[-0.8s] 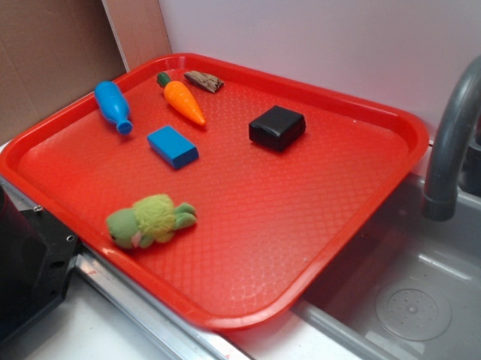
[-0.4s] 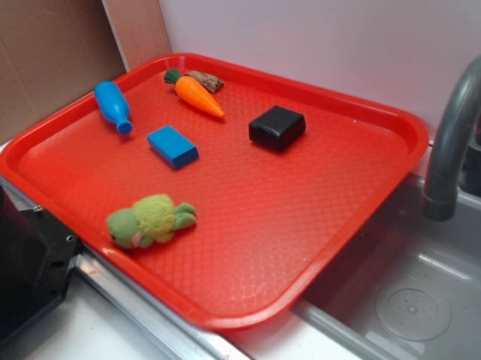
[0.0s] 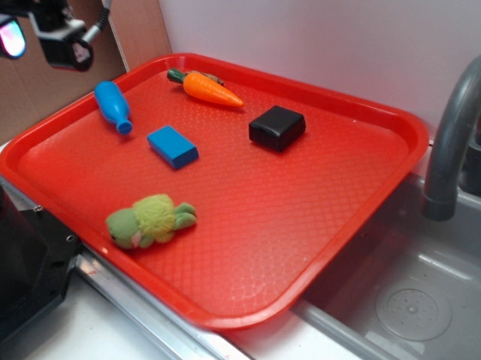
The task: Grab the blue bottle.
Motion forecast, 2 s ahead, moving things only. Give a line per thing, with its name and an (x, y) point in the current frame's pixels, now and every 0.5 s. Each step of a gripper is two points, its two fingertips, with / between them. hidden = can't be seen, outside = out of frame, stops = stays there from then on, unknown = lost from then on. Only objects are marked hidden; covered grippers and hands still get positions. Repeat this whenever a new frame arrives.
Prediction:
blue bottle: (113, 106) (116, 103) (125, 99) (127, 75) (108, 28)
orange toy carrot: (205, 88) (207, 87) (209, 86) (215, 88) (221, 88)
robot's right gripper: (12, 44)/(66, 54) (51, 96)/(103, 88) (95, 103)/(143, 101) (112, 110)/(151, 111) (88, 37)/(131, 43)

